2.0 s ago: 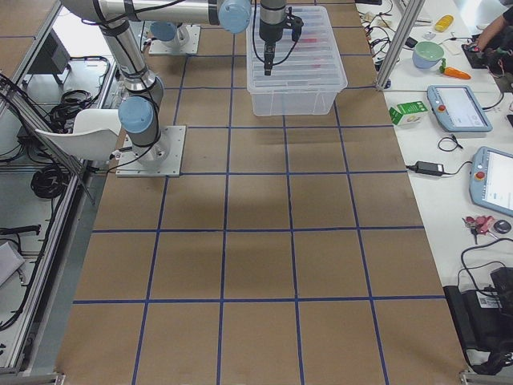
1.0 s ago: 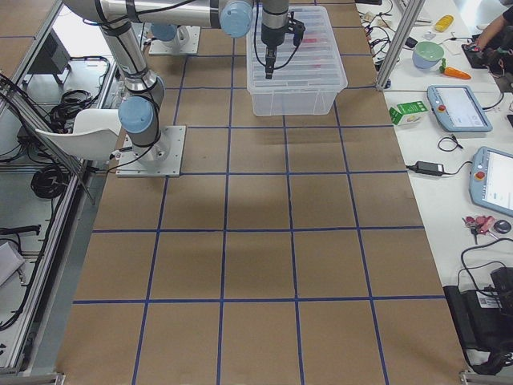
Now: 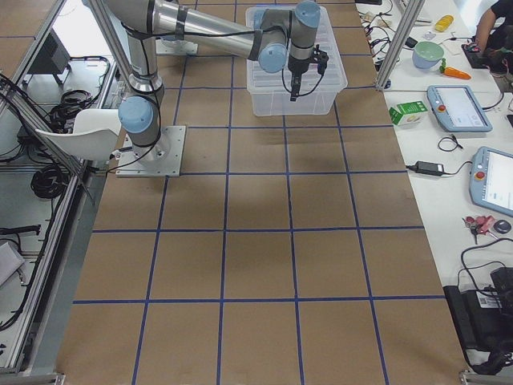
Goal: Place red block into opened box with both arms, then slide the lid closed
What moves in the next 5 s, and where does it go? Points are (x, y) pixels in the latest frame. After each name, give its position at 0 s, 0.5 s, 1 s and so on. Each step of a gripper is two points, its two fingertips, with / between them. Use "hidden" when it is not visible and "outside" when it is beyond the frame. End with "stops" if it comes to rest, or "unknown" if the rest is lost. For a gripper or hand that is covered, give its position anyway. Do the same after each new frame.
clear plastic lid: (293, 48) (293, 50) (294, 52) (295, 56) (296, 61) (296, 66) (296, 68) (295, 69) (295, 71) (295, 74) (295, 76)
robot's left gripper: outside outside outside outside/(290, 2) (284, 6)/(287, 13) (282, 15)/(284, 22) (282, 15)/(285, 22) (284, 15)/(287, 23) (284, 17)/(286, 22) (284, 14)/(285, 17) outside/(287, 0)
robot's right gripper: (294, 84)/(293, 100) (295, 89)/(294, 105) (298, 91)/(297, 107) (302, 101)/(302, 118) (304, 108)/(305, 125) (302, 112)/(304, 129) (295, 112)/(297, 129) (294, 113)/(296, 130) (293, 118)/(297, 135) (292, 119)/(298, 136) (292, 123)/(300, 141)

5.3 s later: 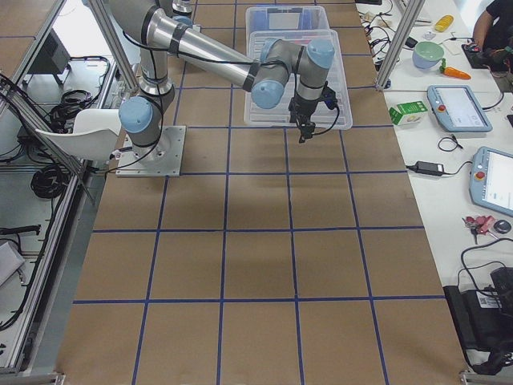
robot's left gripper: outside outside (293, 5)/(295, 8) (291, 22)/(292, 25) (283, 36)/(285, 40) (280, 39)/(281, 43) (284, 26)/(288, 36) outside/(293, 9) outside stops
robot's right gripper: (292, 125)/(301, 142) (292, 126)/(303, 142) (293, 129)/(304, 146) (292, 130)/(303, 147) (292, 128)/(303, 145) (293, 127)/(304, 144) (294, 125)/(304, 142) (301, 122)/(311, 139) (307, 134)/(314, 153) stops

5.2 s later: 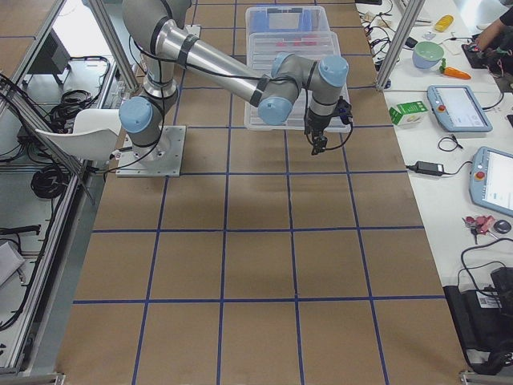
clear plastic lid: (295, 79) (295, 78) (296, 76) (296, 75) (296, 73) (296, 71) (295, 69) (295, 68) (294, 66) (293, 60) (292, 55)
robot's right gripper: (307, 134)/(314, 153) (309, 131)/(315, 150) (309, 130)/(316, 149) (309, 129)/(316, 148) (309, 128)/(317, 147) (309, 124)/(317, 143) (308, 123)/(317, 141) (310, 119)/(319, 137) (309, 115)/(318, 133) (306, 109)/(314, 127) (304, 99)/(311, 117)

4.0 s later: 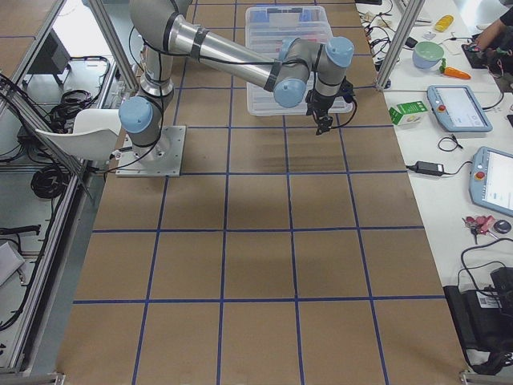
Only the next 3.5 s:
clear plastic lid: (294, 67) (293, 61) (292, 55) (292, 52) stops
robot's right gripper: (309, 115)/(318, 133) (306, 110)/(314, 128) (304, 100)/(312, 117) (304, 96)/(310, 113) (304, 88)/(310, 106) (293, 65)/(294, 82) (286, 53)/(286, 69) (286, 52)/(285, 68)

